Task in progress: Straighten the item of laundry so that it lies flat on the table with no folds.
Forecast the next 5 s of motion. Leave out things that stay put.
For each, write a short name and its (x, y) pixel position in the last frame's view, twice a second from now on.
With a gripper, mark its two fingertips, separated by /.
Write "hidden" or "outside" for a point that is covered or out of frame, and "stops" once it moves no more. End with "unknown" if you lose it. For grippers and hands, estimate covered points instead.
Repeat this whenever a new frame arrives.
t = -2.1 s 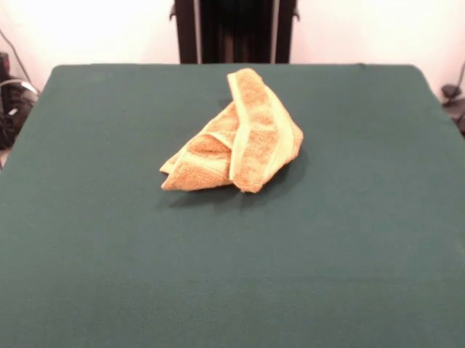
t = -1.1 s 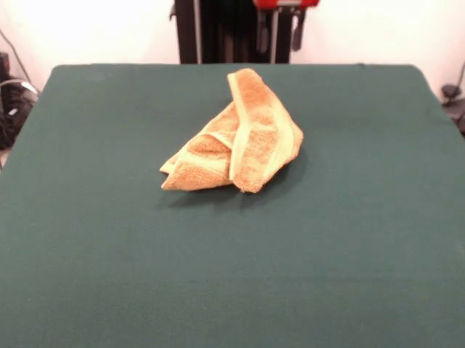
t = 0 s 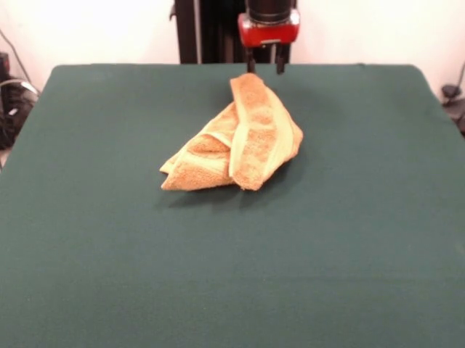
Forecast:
orange towel: (240, 141) (240, 141) (240, 141) (240, 141) (238, 141) (234, 140) (234, 140) (233, 141) (232, 139) (228, 126) (211, 98)
red and black robot gripper: (251, 75)/(280, 72) (241, 51)/(271, 49) (234, 49)/(266, 47) (229, 72)/(262, 71) (229, 102)/(261, 100) (233, 116)/(264, 114) (235, 116)/(262, 114) (244, 115)/(257, 113) (240, 104)/(253, 103) (225, 63)/(240, 62) (203, 24)/(220, 25)

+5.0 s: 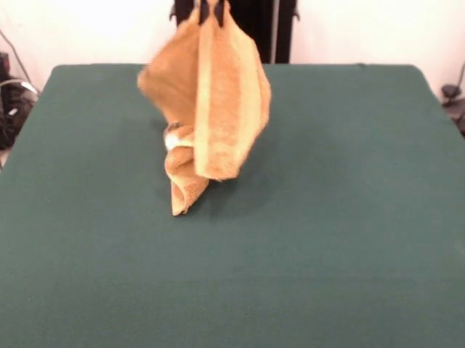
orange towel: (211, 98) (145, 62) (76, 15) (34, 0) (29, 4) (45, 25) (40, 32) (83, 42) (159, 55) (185, 60) (201, 58)

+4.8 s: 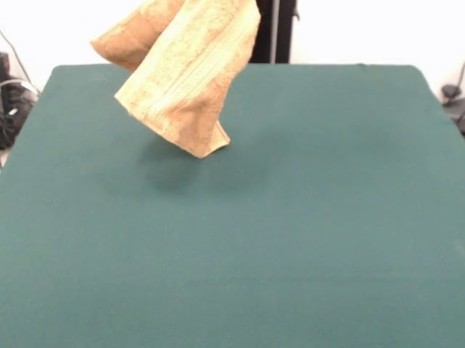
orange towel: (185, 57) (232, 60) (243, 77) (269, 123) (280, 127) stops
red and black robot gripper: outside outside (263, 9)/(278, 15) (233, 28)/(266, 40) (241, 47)/(281, 54) (269, 60)/(308, 69) (263, 41)/(306, 50) outside outside outside (255, 18)/(308, 8)

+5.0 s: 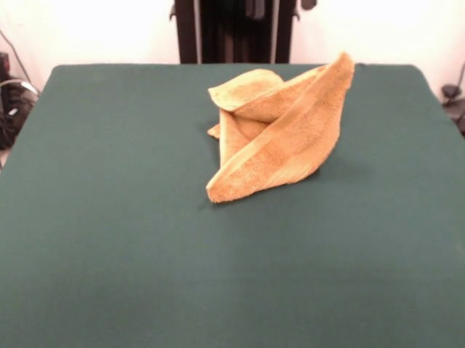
red and black robot gripper: (255, 18)/(308, 8) (259, 56)/(303, 44) (279, 53)/(321, 41) (293, 51)/(333, 39) (291, 51)/(332, 39) (290, 55)/(330, 43) (280, 77)/(320, 64) (300, 117)/(336, 103) (334, 142)/(367, 128) (261, 120)/(305, 110) (192, 93)/(243, 93)

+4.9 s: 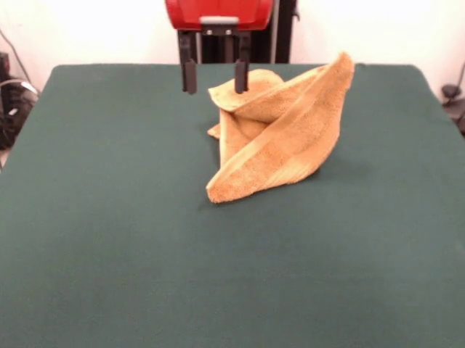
red and black robot gripper: (190, 93)/(241, 92) (213, 93)/(258, 99) (227, 98)/(266, 110) (228, 112)/(262, 125) (237, 111)/(272, 124) (248, 100)/(285, 113) (234, 110)/(269, 123) (216, 127)/(248, 141) (230, 124)/(263, 139) (239, 116)/(273, 130) (228, 119)/(261, 134)

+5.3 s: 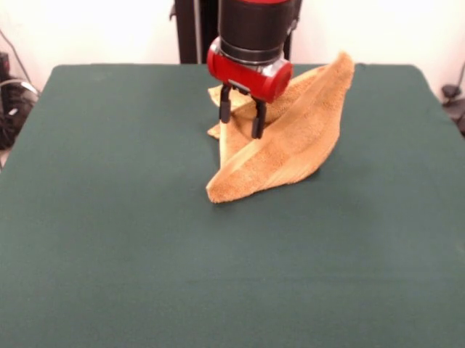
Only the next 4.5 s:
red and black robot gripper: (225, 123)/(256, 138) (228, 126)/(259, 142) (228, 132)/(259, 148) (231, 139)/(261, 156) (243, 145)/(273, 161) (254, 155)/(286, 170) (253, 164)/(285, 180) (247, 158)/(281, 174) (244, 152)/(279, 169) (237, 151)/(271, 167)

